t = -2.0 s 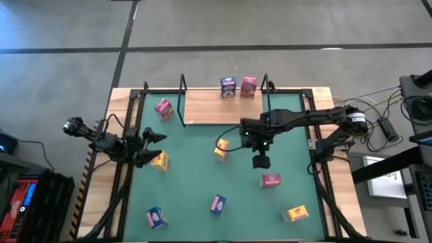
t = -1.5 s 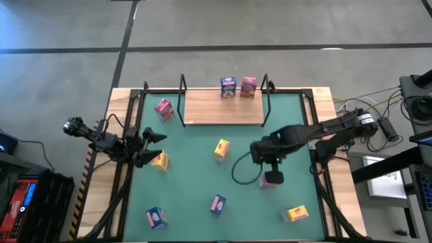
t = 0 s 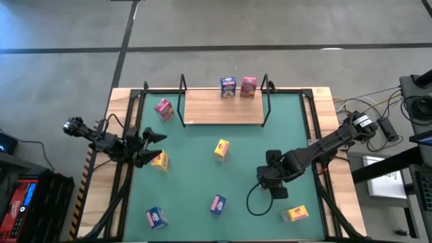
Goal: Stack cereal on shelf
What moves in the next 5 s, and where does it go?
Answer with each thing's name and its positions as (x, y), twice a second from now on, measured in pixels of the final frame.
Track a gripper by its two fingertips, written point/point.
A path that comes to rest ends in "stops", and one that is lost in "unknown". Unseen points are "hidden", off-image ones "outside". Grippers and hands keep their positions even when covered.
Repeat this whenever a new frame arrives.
robot's right gripper: (270, 188)/(268, 169) (269, 186)/(268, 173) (268, 184)/(267, 175) (259, 174)/(258, 167) (254, 130)/(254, 123) (251, 109)/(252, 102) (249, 110)/(250, 103) (250, 108)/(250, 100) (249, 108)/(249, 101) (249, 107)/(249, 100) (246, 106)/(247, 99)

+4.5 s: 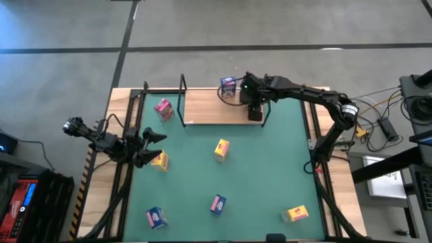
robot's right gripper: (249, 107)/(249, 100) (246, 106)/(247, 99) (246, 108)/(248, 99) (245, 103)/(246, 94) (246, 100)/(247, 91) (246, 100)/(247, 91) (245, 100)/(246, 92) (243, 96)/(245, 87) (237, 107)/(240, 98) (234, 126)/(235, 117) (229, 152)/(226, 141)

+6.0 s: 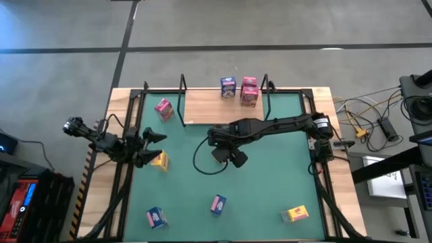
yellow cereal box: (221, 150) (221, 150) (221, 150) (221, 150) (221, 150) (221, 150) (221, 150) (221, 150) (221, 150) (220, 147) (217, 139)
robot's right gripper: (224, 154)/(217, 146) (224, 154)/(218, 147) (223, 154)/(218, 145) (223, 155)/(218, 146) (222, 151)/(218, 142) (223, 158)/(218, 149) (226, 160)/(216, 147) (228, 155)/(218, 143) (227, 152)/(219, 142) (223, 150)/(218, 142) (222, 141)/(218, 133)

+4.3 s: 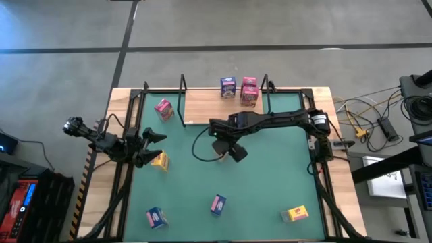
yellow cereal box: (221, 150) (219, 143) (214, 132) (209, 121) (211, 114) (212, 108) (213, 104) (213, 104) (211, 105) (209, 106) (207, 107)
robot's right gripper: (225, 151)/(220, 143) (222, 144)/(218, 136) (218, 138)/(214, 130) (213, 121)/(211, 113) (213, 109)/(213, 100) (216, 103)/(217, 94) (214, 104)/(215, 96) (212, 105)/(213, 97) (211, 107)/(211, 99) (210, 108)/(210, 98) (210, 108)/(211, 94)

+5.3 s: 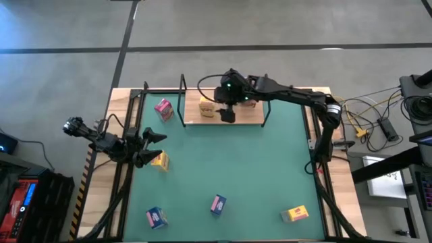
blue cereal box: (218, 205) (218, 205) (218, 205) (218, 205) (218, 205) (218, 205) (218, 205) (217, 193) (214, 173) (219, 147) (225, 121)
robot's right gripper: (216, 111)/(217, 96) (228, 133)/(228, 118) (232, 173)/(227, 157) (230, 204)/(220, 190) (225, 213)/(213, 200) (224, 212)/(211, 200) (223, 211)/(211, 200) (219, 207)/(213, 200) (211, 182)/(208, 176) (218, 146)/(217, 140) (224, 124)/(224, 118)

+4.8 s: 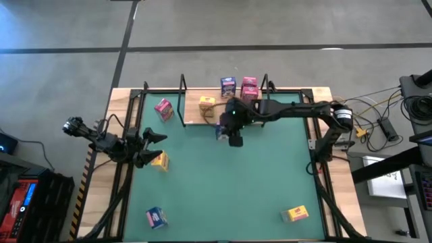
blue cereal box: (223, 131) (227, 107) (227, 101) stops
robot's right gripper: (222, 133)/(222, 127) (225, 108)/(226, 103) (225, 101)/(227, 95) (226, 100)/(226, 93) (226, 100)/(227, 92) stops

